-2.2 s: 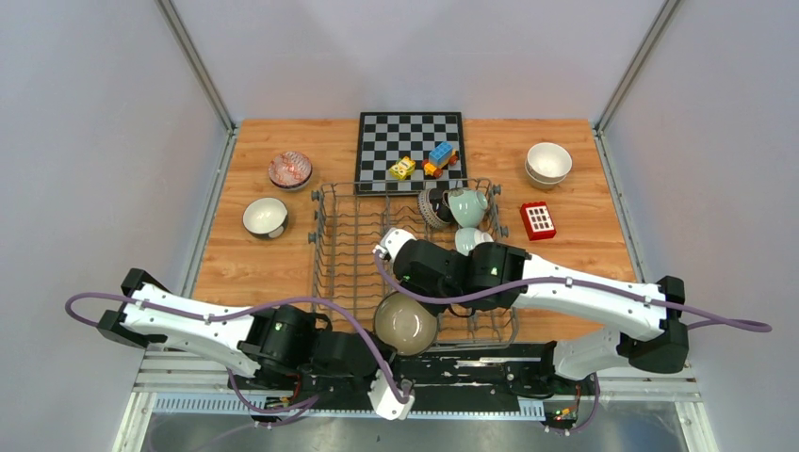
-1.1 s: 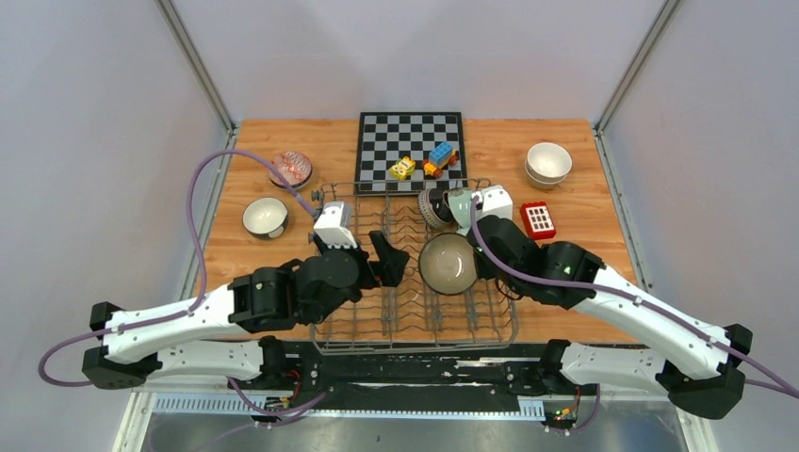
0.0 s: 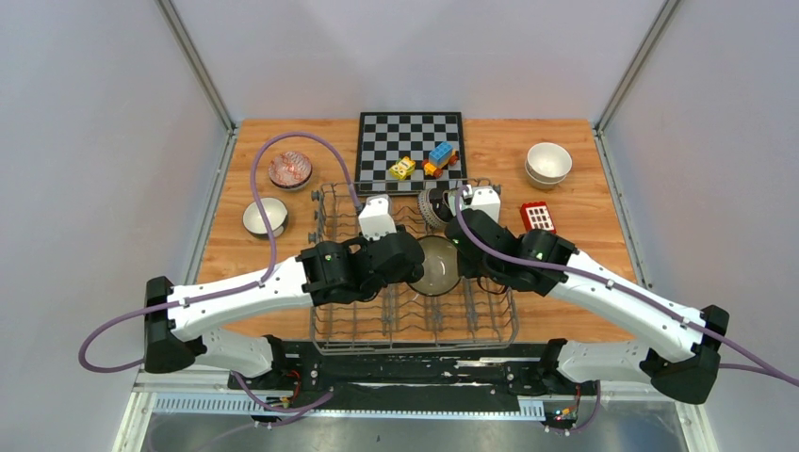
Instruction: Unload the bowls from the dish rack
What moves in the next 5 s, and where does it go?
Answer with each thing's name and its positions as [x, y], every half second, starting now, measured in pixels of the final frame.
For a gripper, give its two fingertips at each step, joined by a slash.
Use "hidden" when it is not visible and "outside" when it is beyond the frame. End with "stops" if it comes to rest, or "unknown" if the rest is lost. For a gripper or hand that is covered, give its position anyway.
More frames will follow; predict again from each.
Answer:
brown bowl with dark rim: [434, 266] [432, 265] [431, 264] [426, 263] [396, 254] [303, 209] [280, 247] [265, 262] [261, 266] [264, 260] [263, 257]
robot's left gripper: [397, 259]/[413, 257] [402, 264]/[408, 264] [399, 264]/[409, 264] [402, 262]/[402, 262] [374, 249]/[374, 249] [268, 214]/[268, 213] [245, 259]/[245, 259] [235, 277]/[235, 277] [245, 284]/[245, 284] [249, 280]/[249, 280] [246, 282]/[250, 274]
robot's right gripper: [461, 258]/[461, 258] [460, 258]/[460, 258] [459, 258]/[459, 258] [456, 258]/[457, 257] [438, 256]/[472, 243] [460, 276]/[490, 256] [454, 285]/[482, 265] stops

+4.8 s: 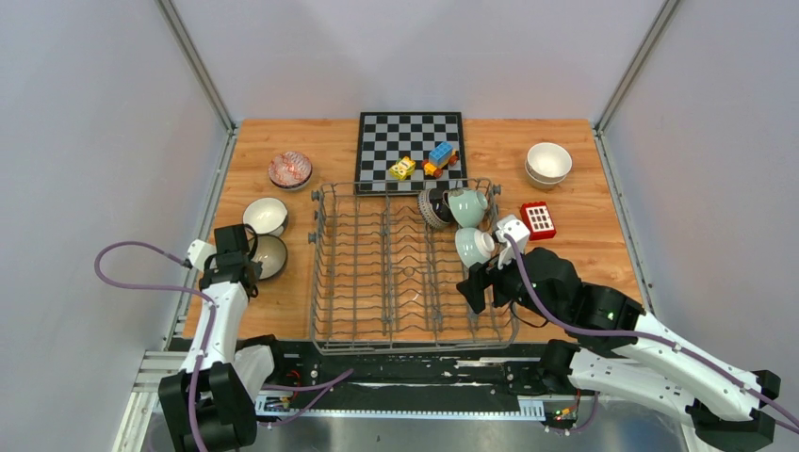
robot's left gripper: [247, 280]/[249, 275] [242, 290]/[253, 268] [228, 248]/[247, 220] [341, 209]/[370, 209] [402, 214]/[423, 215] [436, 236]/[451, 236] [444, 245]/[457, 242] [454, 247]/[465, 244] [459, 248]/[467, 245] [463, 251]/[469, 249] [468, 248]/[473, 246]
robot's right gripper: [458, 284]/[485, 265] [458, 283]/[486, 265] [458, 271]/[488, 252] [464, 244]/[499, 230] [479, 226]/[508, 225] [483, 236]/[501, 238] [480, 233]/[493, 235] stops

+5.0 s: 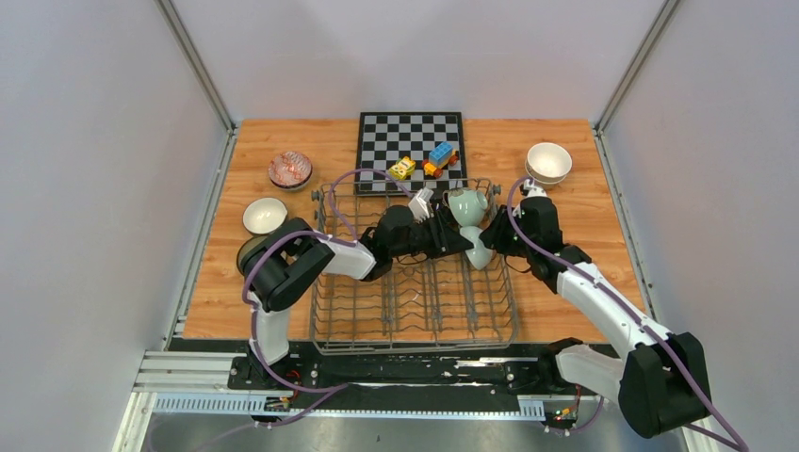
robot's right gripper: [481, 235]/[491, 237] [482, 235]/[492, 237] [481, 233]/[495, 237] [482, 213]/[501, 218] [486, 209]/[505, 213] [489, 214]/[509, 218] [489, 228]/[510, 233] [486, 244]/[508, 256] [481, 242]/[497, 258] stops

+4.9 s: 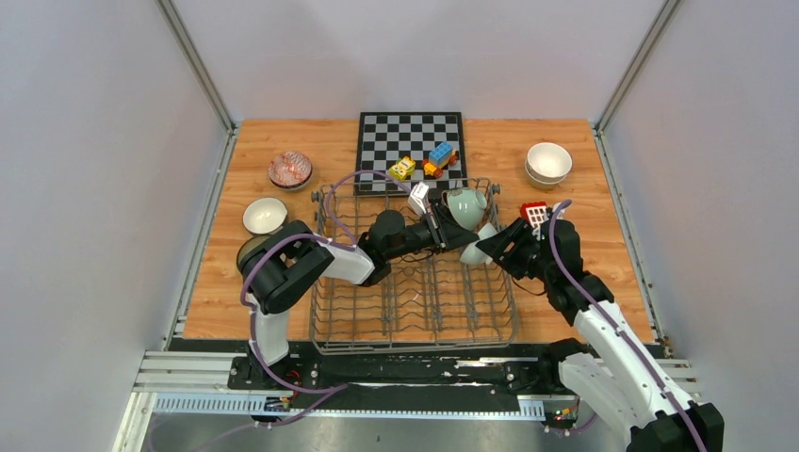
pale green bowl: [479, 246] [484, 244] [489, 242] [494, 241] [480, 236] [428, 213] [410, 258] [405, 291] [408, 307] [411, 315] [411, 320]
robot's left gripper: [478, 239]/[479, 238] [481, 237]/[482, 237] [486, 234]/[486, 234] [495, 232]/[495, 232] [487, 231]/[487, 231] [429, 221]/[429, 221] [402, 290]/[402, 290] [400, 317]/[400, 317] [401, 343]/[401, 343] stops
robot's right gripper: [478, 243]/[491, 255] [478, 244]/[491, 254] [479, 244]/[494, 253] [485, 237]/[512, 246] [497, 228]/[526, 232] [511, 197]/[545, 198] [436, 216]/[470, 198] [429, 279]/[446, 255] [426, 288]/[441, 269] [414, 296]/[426, 281] [420, 300]/[427, 291]

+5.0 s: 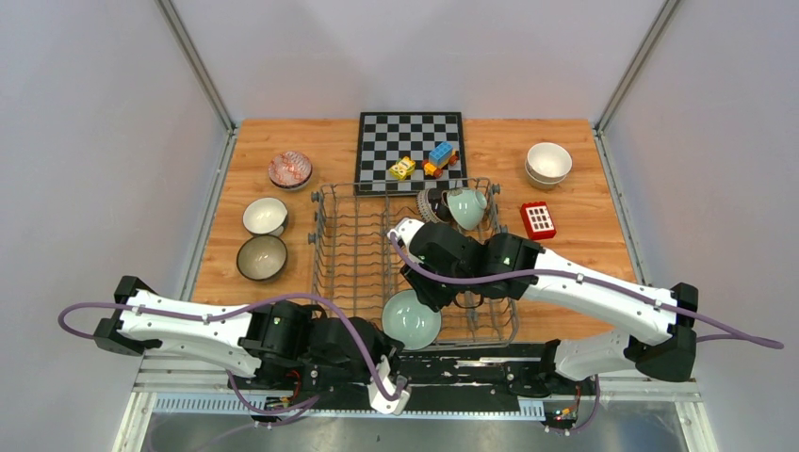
pale green bowl: [411, 320] [411, 322] [412, 320] [418, 306] [472, 279] [528, 251] [576, 228] [576, 234] [576, 240] stops
robot's left gripper: [403, 348]/[403, 348] [403, 349]/[403, 349] [406, 345]/[403, 351] [408, 311]/[401, 355] [382, 273]/[404, 316] [338, 267]/[373, 284] [334, 273]/[370, 286] [337, 275]/[373, 287] [339, 277]/[375, 288] [340, 277]/[376, 288] [349, 259]/[390, 272]
robot's right gripper: [420, 300]/[427, 291] [424, 298]/[425, 298] [426, 299]/[426, 299] [435, 286]/[435, 286] [540, 211]/[540, 211] [598, 240]/[598, 240] [594, 243]/[594, 243] [593, 254]/[593, 254] [591, 258]/[591, 258] [588, 247]/[602, 267] [588, 170]/[612, 188]

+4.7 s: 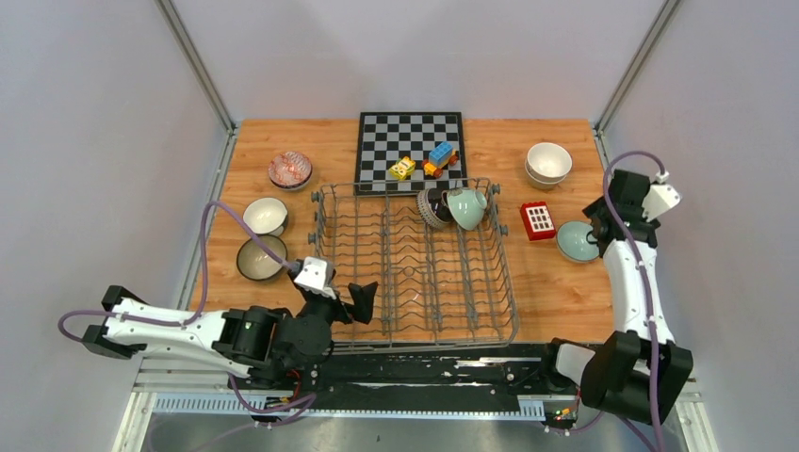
robot's left gripper: [338, 270]/[376, 281] [360, 244]/[399, 253] [417, 222]/[447, 225] [439, 226]/[459, 216] [446, 221]/[461, 211] [449, 221]/[465, 210] [454, 218]/[467, 210] [458, 219]/[473, 211] [451, 221]/[470, 216] [458, 218]/[472, 215] [464, 213]/[475, 212]
robot's right gripper: [598, 215]/[616, 236] [529, 162]/[558, 169] [484, 204]/[511, 205] [472, 195]/[493, 200] [479, 190]/[496, 198] [473, 190]/[490, 197] stops

